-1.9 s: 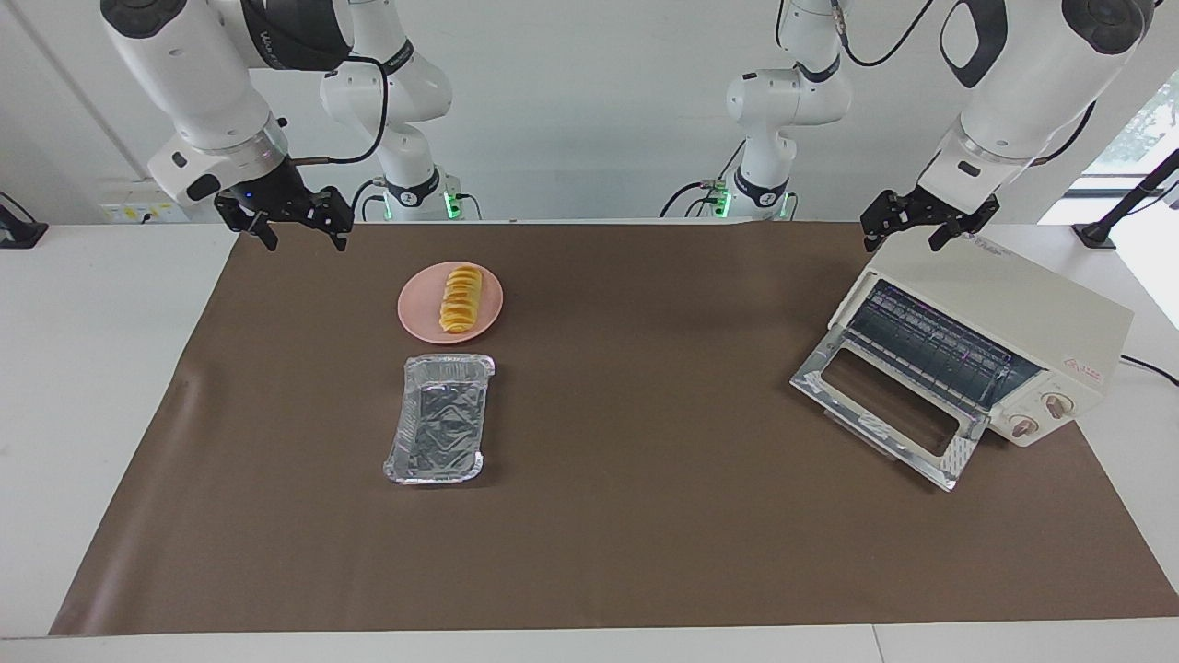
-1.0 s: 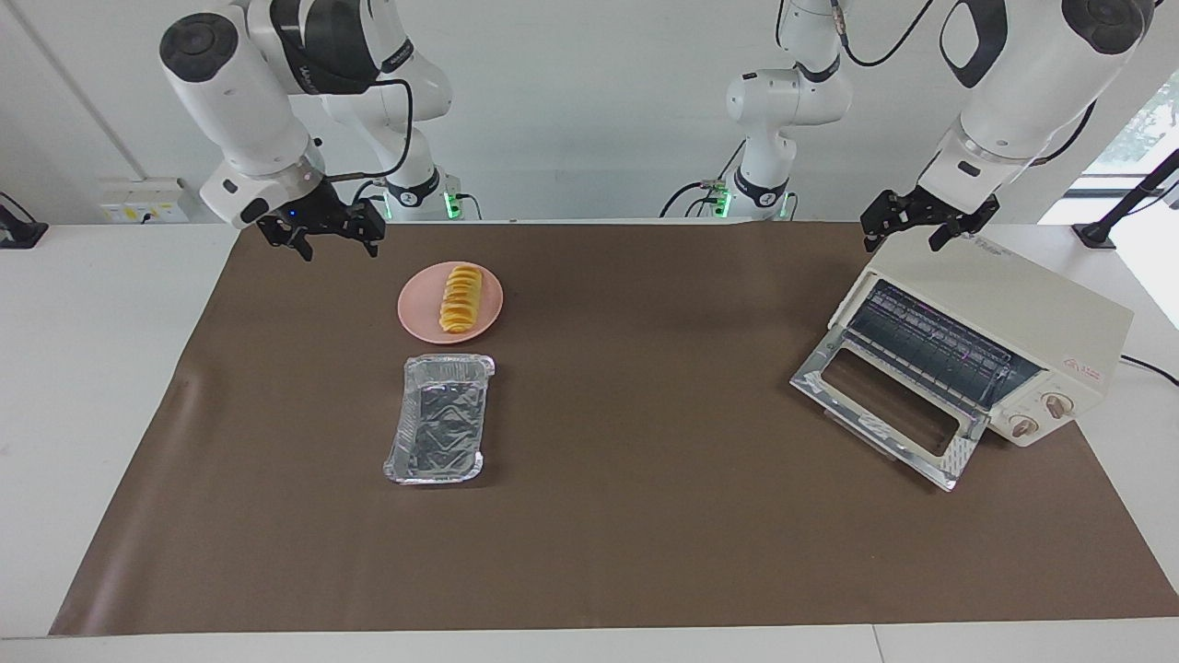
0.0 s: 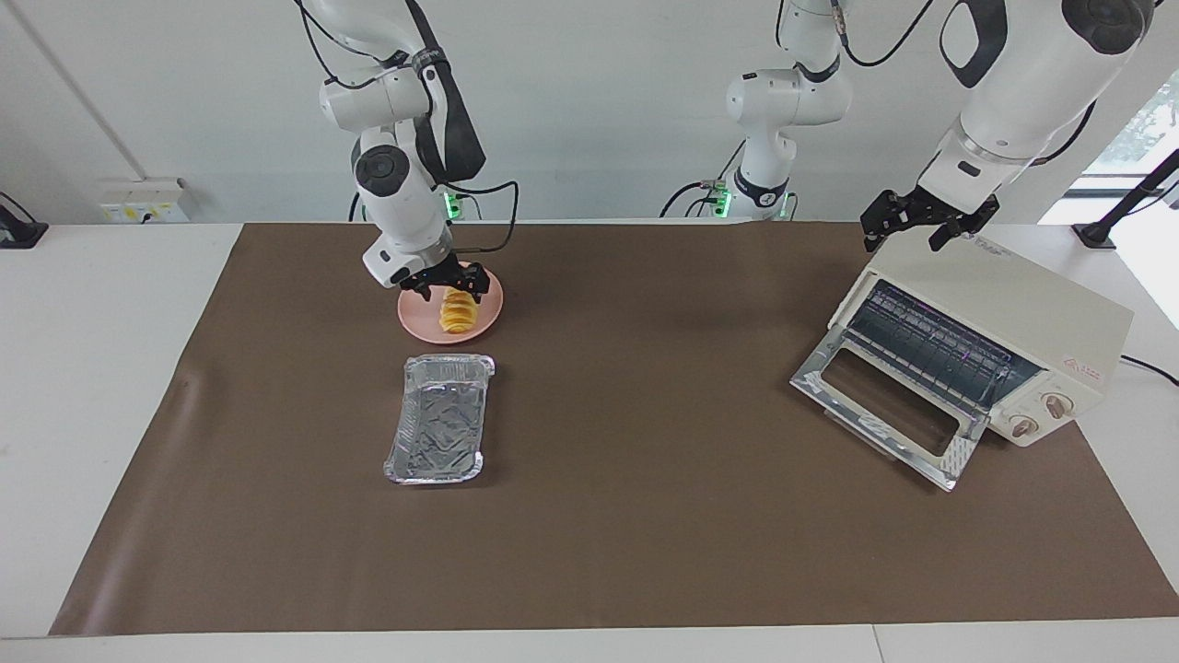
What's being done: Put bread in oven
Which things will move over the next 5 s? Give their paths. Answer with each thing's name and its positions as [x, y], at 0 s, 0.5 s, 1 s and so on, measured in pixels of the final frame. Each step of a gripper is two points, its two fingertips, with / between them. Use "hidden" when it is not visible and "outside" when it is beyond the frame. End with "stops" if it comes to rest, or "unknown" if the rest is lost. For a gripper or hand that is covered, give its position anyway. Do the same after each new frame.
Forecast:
ridged yellow bread: [461, 298] [461, 298] [461, 298] [462, 295] [405, 320] [427, 394] [453, 427] stops
robot's right gripper: [429, 298]/[476, 300] [430, 294]/[473, 297] [451, 292]/[470, 293] [460, 288]/[465, 288] [403, 306]/[407, 305] [425, 391]/[429, 391] [450, 419]/[454, 419] [395, 419]/[435, 420] [363, 410]/[413, 411] [376, 412]/[413, 414] [403, 413]/[405, 413]

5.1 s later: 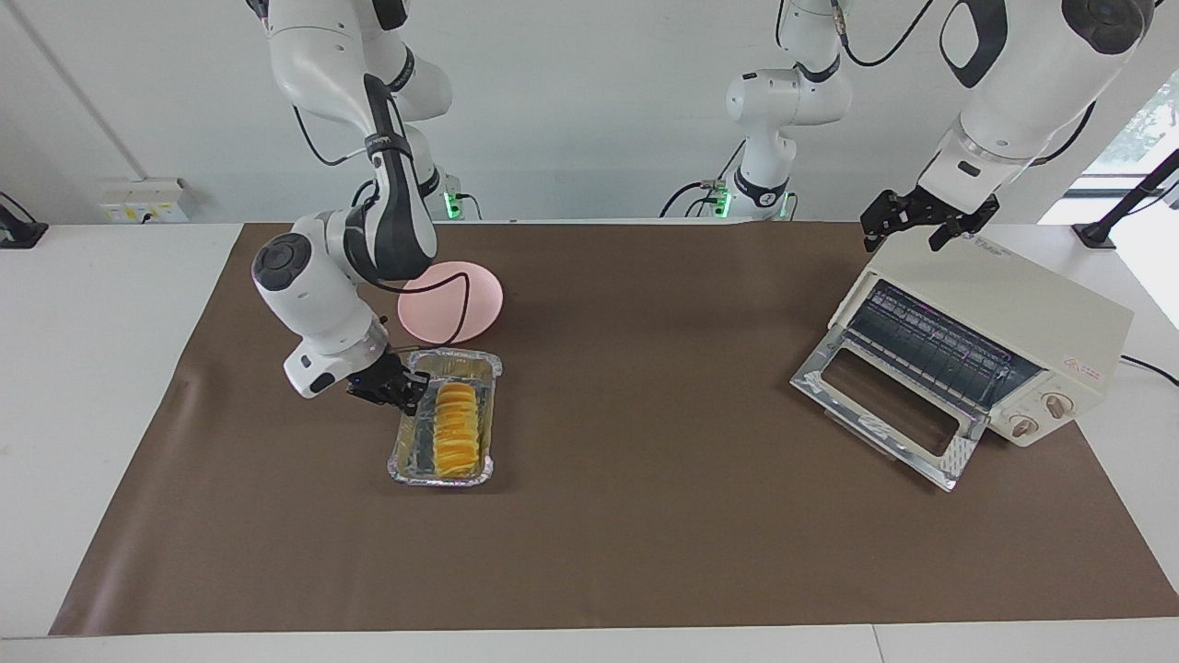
ridged yellow bread: [457, 429] [575, 408] [652, 415] stops
aluminium foil tray: [446, 416] [569, 395] [648, 402] stops
robot's left gripper: [874, 247]/[934, 246] [874, 247]/[934, 246] [874, 247]/[934, 246] [874, 247]/[934, 246] [874, 247]/[934, 246] [873, 246]/[934, 246] [844, 239]/[907, 242] [772, 260]/[835, 266] [632, 383]/[692, 388] [581, 414]/[635, 419] [580, 410]/[617, 411]
robot's right gripper: [410, 411]/[411, 411] [528, 391]/[529, 391] [610, 398]/[611, 398] [602, 401]/[621, 401] [533, 382]/[587, 380] [358, 318]/[420, 314] [283, 272]/[346, 273] [268, 269]/[330, 272] stops

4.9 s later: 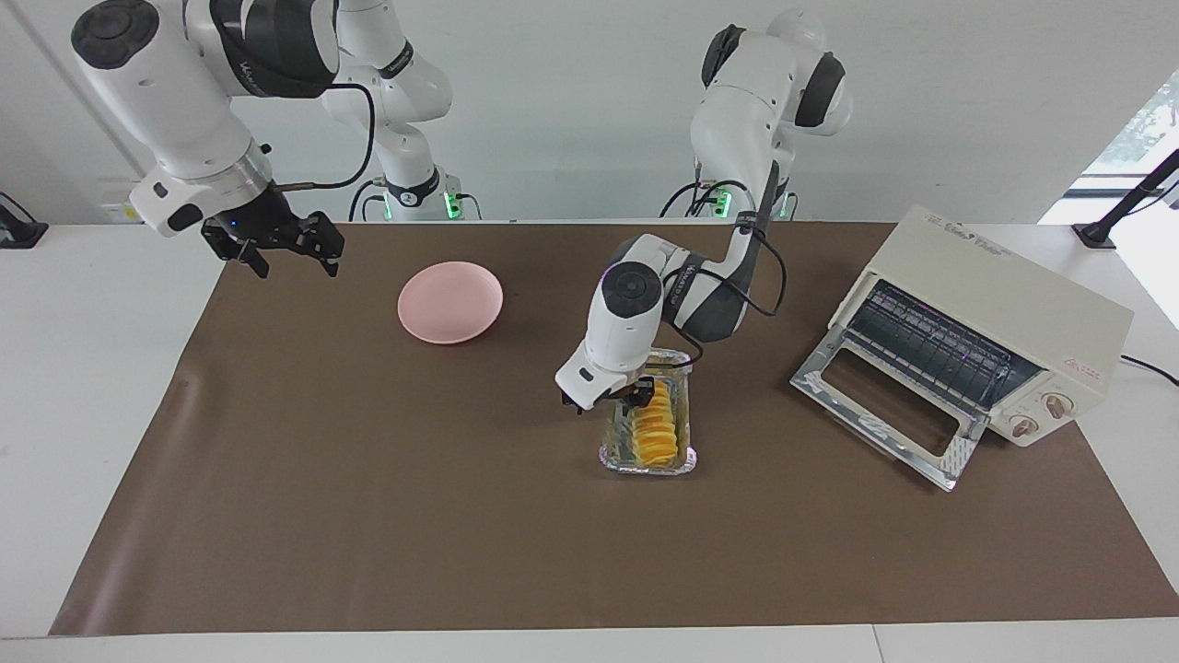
ridged yellow bread: [652, 422] [650, 420] [711, 414] [812, 386] [876, 379] [912, 379] [942, 378] [933, 370] [929, 362] [934, 352] [933, 341]
aluminium foil tray: [648, 411] [645, 409] [704, 404] [807, 381] [872, 377] [909, 376] [938, 374] [929, 367] [925, 358] [928, 349] [928, 339]
robot's left gripper: [580, 411]/[623, 413] [600, 408]/[606, 408] [657, 407]/[658, 406] [783, 400]/[784, 399] [856, 394]/[856, 394] [899, 397]/[899, 397] [921, 387]/[922, 386] [912, 383]/[913, 382] [913, 378]/[913, 377] [917, 368]/[917, 367] [916, 358]/[917, 357]

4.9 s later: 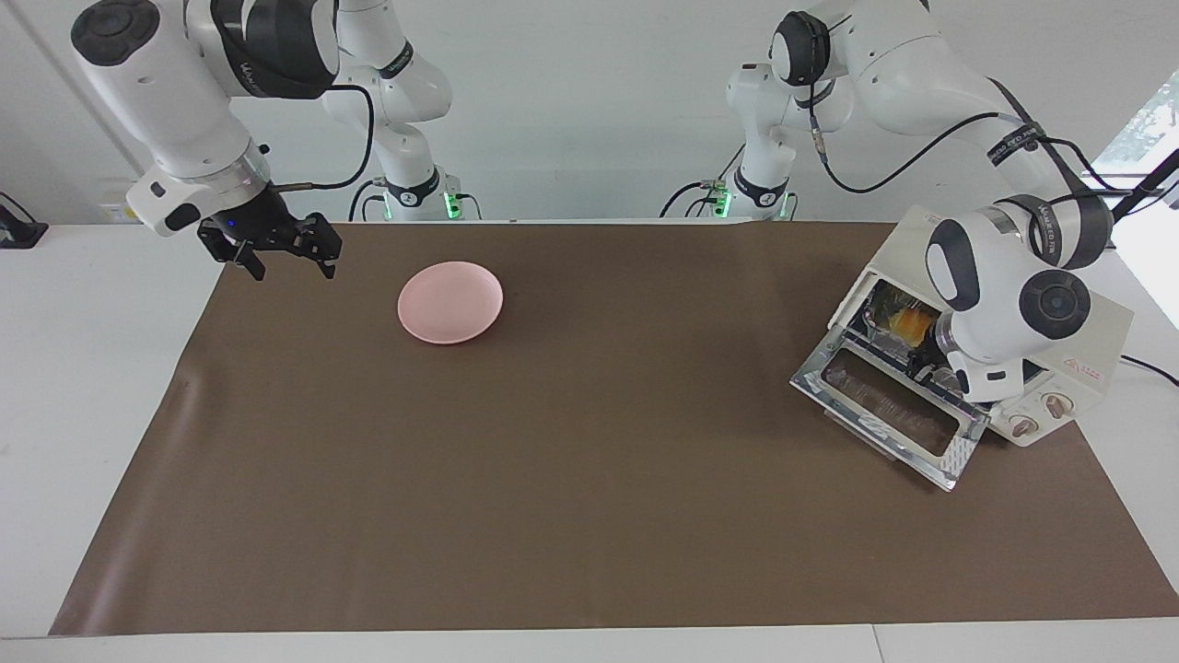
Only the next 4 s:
robot's left gripper: [916, 359]/[917, 358] [911, 353]/[912, 353] [902, 361]/[918, 344] [903, 379]/[942, 342] [919, 352]/[972, 325] [903, 252]/[964, 239] [905, 230]/[969, 228] [900, 230]/[966, 231] [877, 241]/[941, 244]

